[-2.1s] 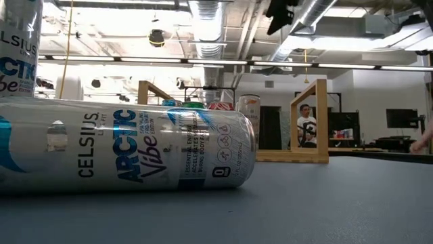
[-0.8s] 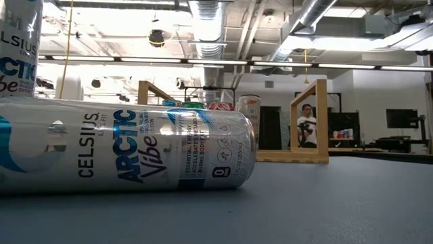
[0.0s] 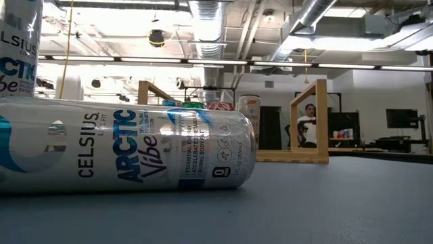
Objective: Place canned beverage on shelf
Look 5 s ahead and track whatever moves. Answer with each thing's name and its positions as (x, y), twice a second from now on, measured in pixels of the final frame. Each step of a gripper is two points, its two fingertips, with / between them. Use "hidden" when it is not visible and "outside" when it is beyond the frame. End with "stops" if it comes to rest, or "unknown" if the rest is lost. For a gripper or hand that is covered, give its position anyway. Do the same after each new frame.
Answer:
white and orange Celsius Tropical Vibe can: hidden hidden (425, 14) hidden hidden hidden hidden hidden hidden (426, 8) (373, 33)
robot's right gripper: outside outside outside/(416, 14) outside/(417, 11) outside outside outside outside outside outside (333, 3)/(320, 26)

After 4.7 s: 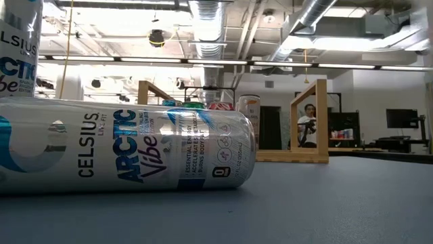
white and orange Celsius Tropical Vibe can: (426, 8) (338, 50) (263, 87) (256, 104) (256, 117) (253, 119) (251, 121) stops
robot's left gripper: outside outside outside outside outside outside outside outside (260, 39)/(271, 31) (269, 56)/(272, 53) (278, 80)/(278, 80)
robot's right gripper: outside (287, 27)/(280, 38) (267, 58)/(257, 60) (259, 79)/(249, 79) (258, 95)/(248, 95) (256, 97)/(245, 97) (256, 98)/(243, 96) (251, 54)/(241, 56) (294, 10)/(294, 16) outside/(305, 4) (298, 5)/(300, 11)

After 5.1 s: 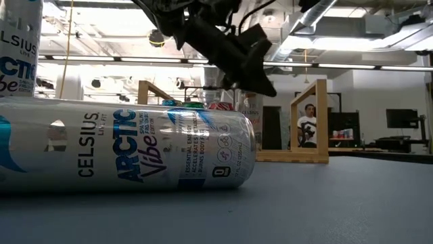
white and blue Celsius Arctic Vibe can: (9, 57) (9, 57) (9, 57) (9, 57) (9, 57) (9, 57) (9, 57) (14, 57) (8, 57) (42, 56) (136, 54)
robot's left gripper: (278, 84)/(278, 84) (267, 94)/(267, 94) (261, 97)/(261, 97) (261, 65)/(261, 65) (187, 1)/outside outside outside outside (50, 2)/outside (63, 29)/outside (179, 22)/(146, 14)
robot's right gripper: (299, 5)/(301, 11) (300, 5)/(301, 11) (300, 5)/(302, 11) outside/(307, 9) outside outside/(299, 4) (316, 5)/(303, 27) (313, 3)/(301, 25) (314, 1)/(302, 25) (324, 0)/(308, 23) outside/(314, 13)

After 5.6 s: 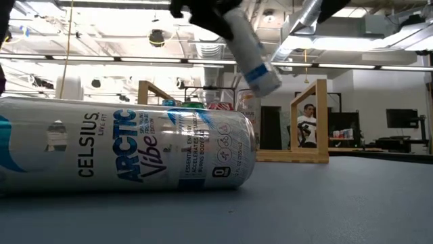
white and blue Celsius Arctic Vibe can: (249, 52) (257, 80) (266, 108) (269, 117) (273, 118) (292, 131) (312, 145) (312, 145) (311, 145) (305, 139) (296, 110)
robot's left gripper: (250, 20)/(238, 23) (274, 44)/(262, 50) (274, 76)/(257, 83) (276, 87)/(259, 95) (283, 82)/(262, 93) (284, 78)/(267, 90) (238, 8)/(224, 7) outside outside outside outside
robot's right gripper: (321, 9)/(318, 21) (319, 11)/(318, 23) (318, 10)/(318, 23) (318, 11)/(318, 23) (318, 11)/(318, 23) (321, 13)/(321, 25) (332, 15)/(315, 27) (337, 66)/(297, 69) (331, 137)/(286, 135) (331, 163)/(293, 159) (296, 96)/(275, 101)

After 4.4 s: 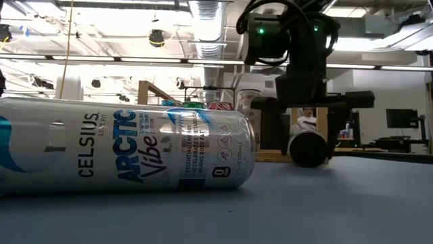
white and blue Celsius Arctic Vibe can: (306, 144) (300, 117) (281, 84) (263, 52) (246, 27) (241, 32) (236, 37) (237, 37) (237, 37) (237, 37) (229, 40)
robot's right gripper: (334, 161)/(294, 158) (305, 118)/(280, 119) (258, 28)/(250, 45) (244, 5)/(236, 27) outside/(229, 8) (229, 3)/(225, 22) (222, 14)/(223, 27) (222, 12)/(223, 26) (222, 9)/(223, 23) (223, 9)/(223, 23) outside/(237, 18)

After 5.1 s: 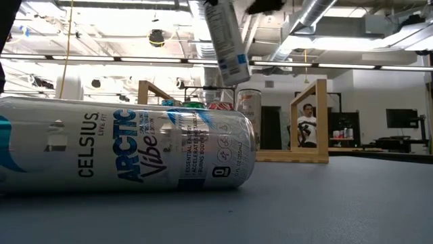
white and blue Celsius Arctic Vibe can: (227, 41) (266, 26) (266, 61) (274, 96) (279, 100) (280, 114) (279, 117) (281, 118) (286, 120) stops
robot's left gripper: outside outside (264, 21)/(257, 28) (275, 50)/(264, 59) (279, 51)/(264, 60) (281, 69)/(266, 79) (281, 71)/(265, 80) (287, 65)/(270, 76) (284, 64)/(270, 74) (240, 28)/(232, 32) (208, 1)/outside
robot's right gripper: outside/(247, 13) outside/(284, 12) (299, 16)/(300, 25) (300, 23)/(304, 31) (299, 24)/(303, 31) (299, 24)/(303, 31) (299, 24)/(304, 31) (300, 25)/(304, 32) (307, 35)/(311, 41) (291, 59)/(282, 64) (294, 92)/(276, 95)

